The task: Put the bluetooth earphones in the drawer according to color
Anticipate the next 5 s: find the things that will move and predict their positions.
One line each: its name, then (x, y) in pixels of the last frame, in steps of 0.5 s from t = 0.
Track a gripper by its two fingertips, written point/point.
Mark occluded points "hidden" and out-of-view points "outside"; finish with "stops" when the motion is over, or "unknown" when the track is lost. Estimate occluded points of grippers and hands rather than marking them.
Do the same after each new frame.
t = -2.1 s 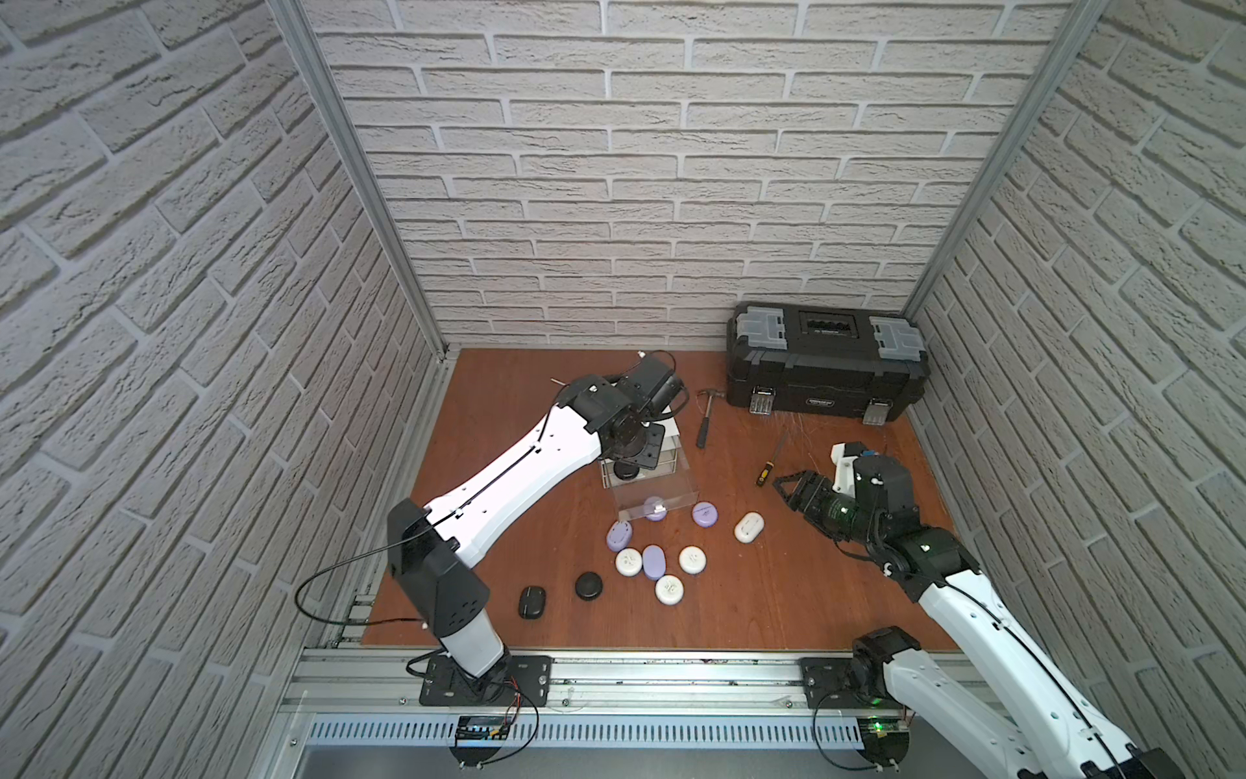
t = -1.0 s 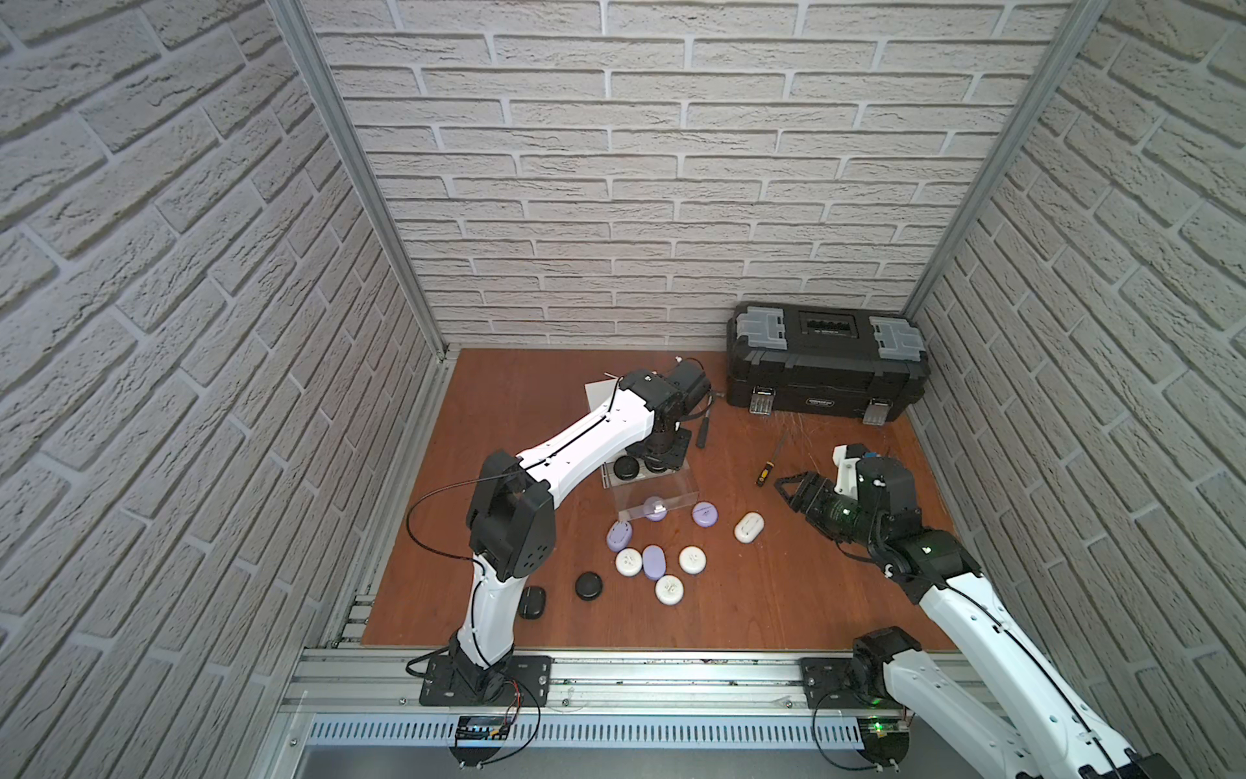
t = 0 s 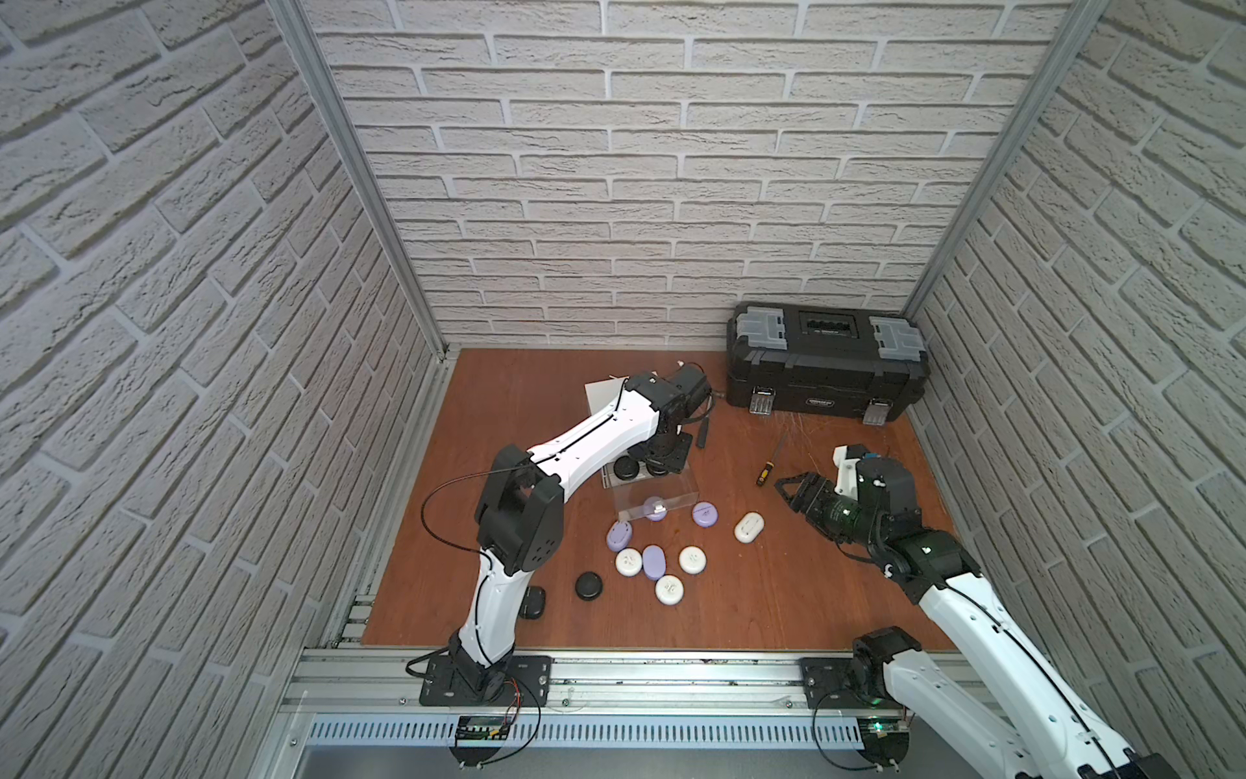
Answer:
robot's left gripper: (648, 458)/(672, 466) (645, 446)/(674, 456) (573, 471)/(612, 480) (510, 574)/(558, 572) (514, 599)/(556, 587) (519, 611)/(556, 600) (526, 612)/(551, 605) (540, 562)/(566, 558) (585, 485)/(612, 486) (632, 466)/(656, 472) (635, 472)/(660, 477)

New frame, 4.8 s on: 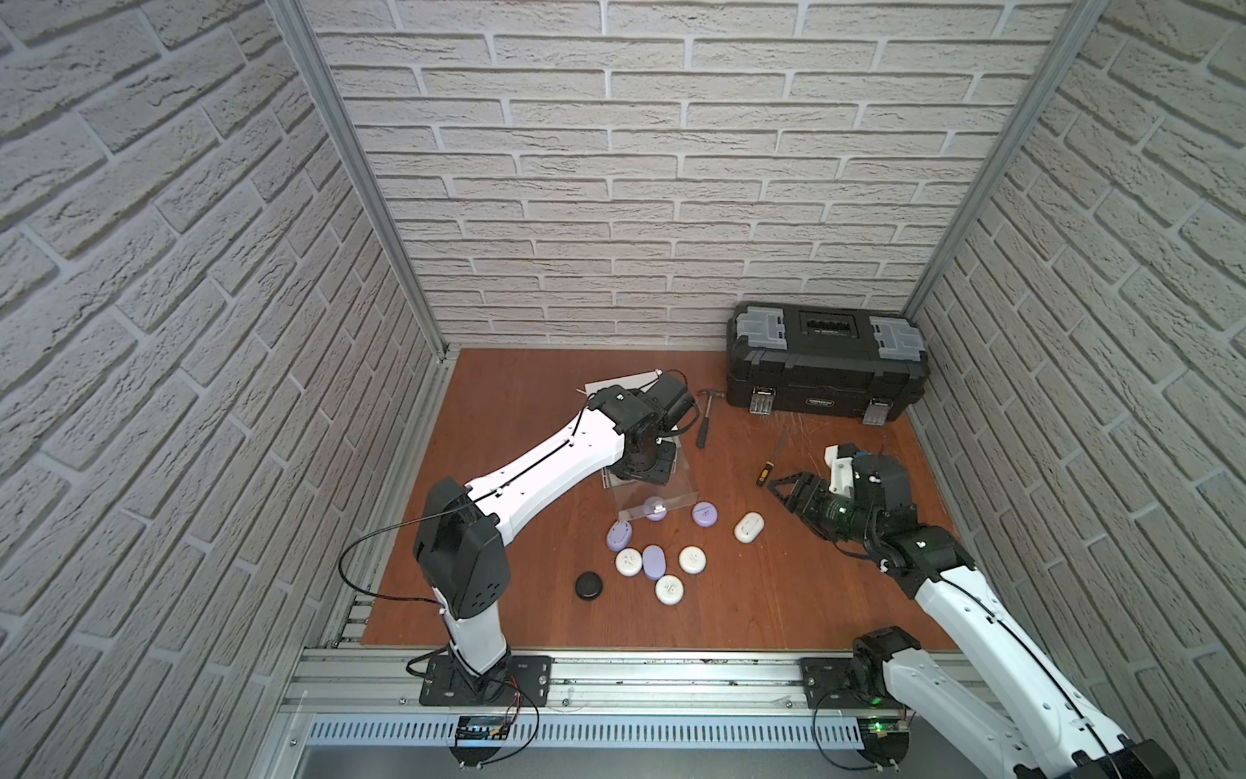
robot's left gripper: (635, 469)/(659, 475) (634, 479)/(658, 485) (630, 485)/(654, 491) (629, 487)/(652, 494) (629, 491)/(653, 498) (624, 492)/(648, 499) (614, 487)/(646, 496) (604, 457)/(644, 466) (537, 556)/(583, 557) (568, 567)/(611, 566) (572, 577)/(610, 576)

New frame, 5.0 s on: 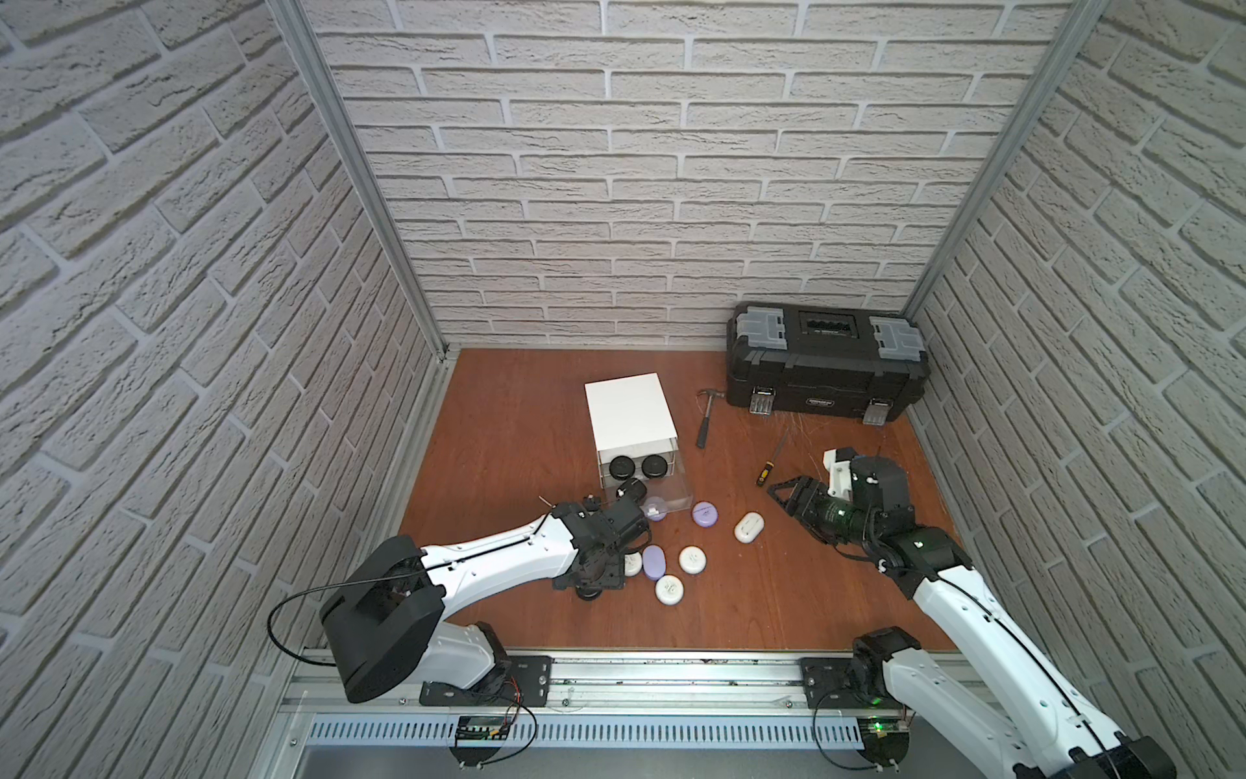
round black earphone case: (588, 584) (588, 584) (588, 584) (588, 584) hidden hidden hidden hidden hidden hidden (660, 489)
robot's left gripper: (572, 577)/(610, 576) (574, 581)/(607, 580) (578, 586)/(604, 585) (564, 584)/(592, 584) (571, 501)/(601, 503) (636, 448)/(663, 457) (656, 456)/(682, 465) (655, 466)/(681, 474) (649, 477)/(674, 486) stops

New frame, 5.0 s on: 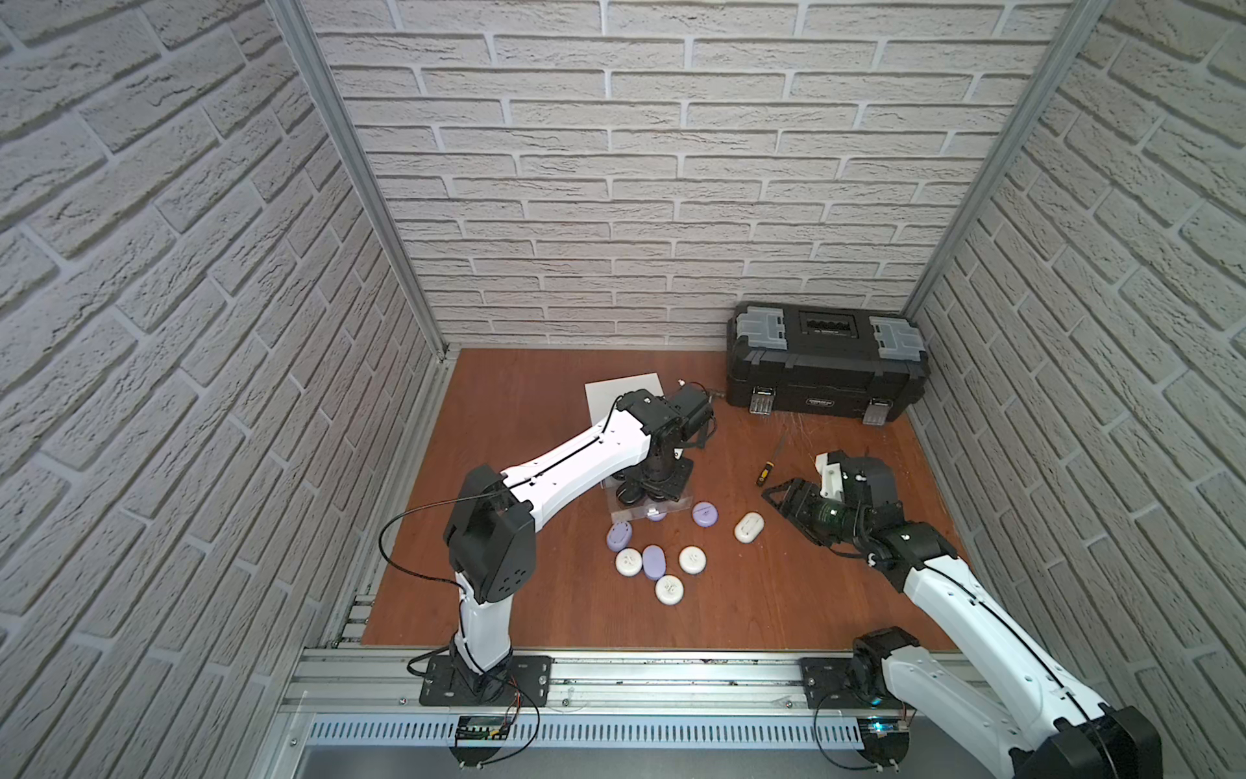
robot's left gripper: (649, 483)/(673, 493) (648, 481)/(672, 490) (646, 481)/(674, 492) (643, 450)/(678, 464) (584, 379)/(622, 383) (585, 355)/(620, 352) (598, 365)/(630, 359) (606, 373)/(637, 371) (609, 379)/(636, 380) stops
robot's right gripper: (764, 493)/(784, 511) (764, 494)/(784, 511) (764, 493)/(783, 511) (762, 495)/(779, 511) (741, 516)/(741, 517) (706, 539)/(707, 539) (682, 520)/(683, 521) (674, 512)/(675, 513) (673, 511)/(673, 512) (671, 508)/(672, 508) (672, 487)/(673, 487)

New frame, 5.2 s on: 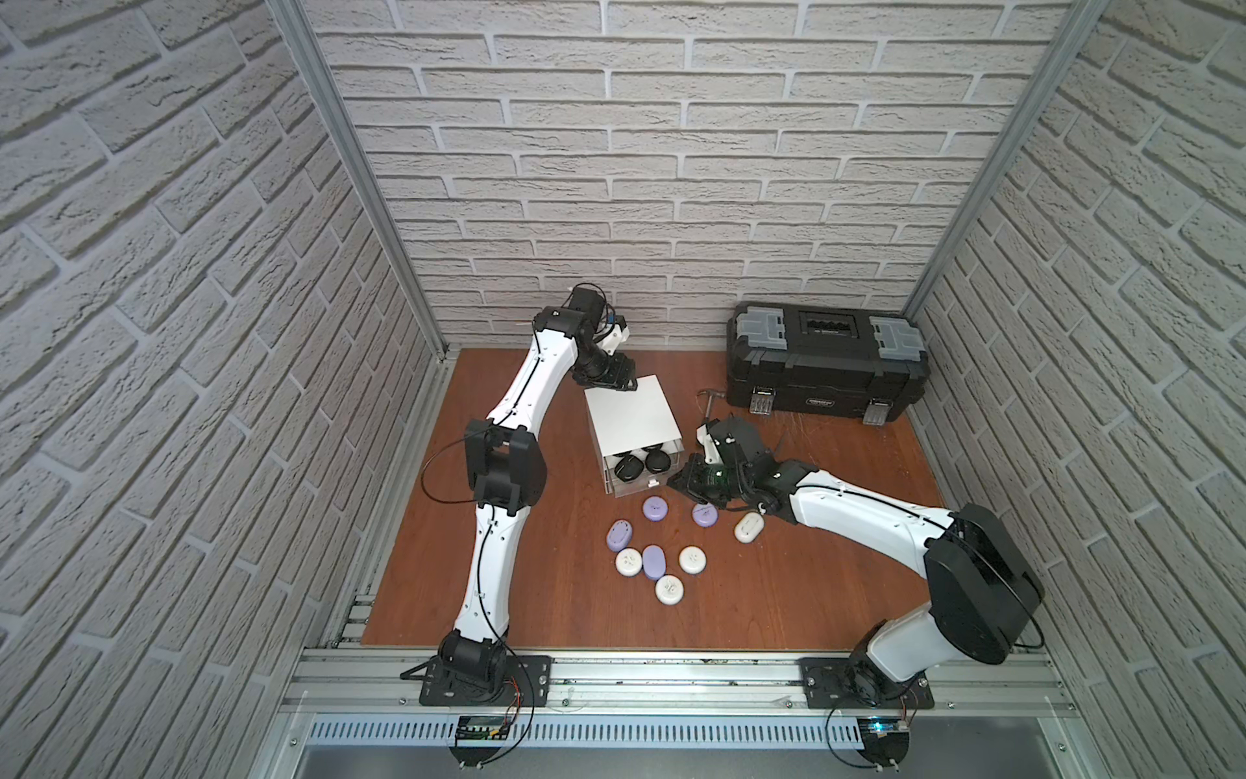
robot's right gripper: (669, 481)/(670, 482) (662, 473)/(663, 473) (657, 465)/(658, 465) (655, 460)/(656, 461) (663, 455)/(671, 461) (693, 503)/(701, 512) (671, 491)/(675, 500) (661, 482)/(663, 490) (655, 480)/(657, 488) stops

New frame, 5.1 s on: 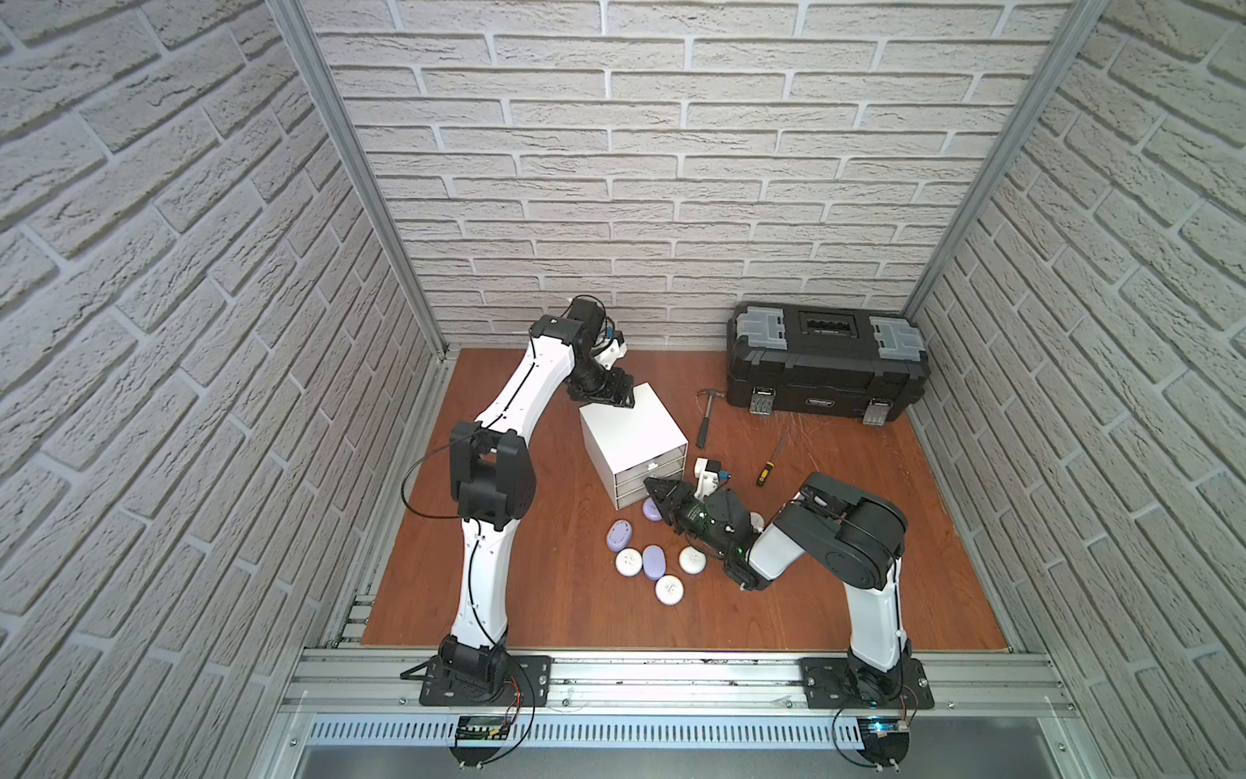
clear plastic drawer: (635, 452) (635, 452) (637, 452) (641, 454) (648, 463) (660, 478) (672, 492) (680, 503) stops
robot's right gripper: (647, 480)/(648, 486) (646, 480)/(648, 486) (651, 476)/(652, 480) (653, 477)/(654, 478) (663, 488)/(663, 490) (678, 505)/(679, 506) (691, 521)/(692, 523) (700, 532)/(701, 533) (702, 535)/(705, 541) (722, 540)/(729, 549) (769, 545)/(783, 553)

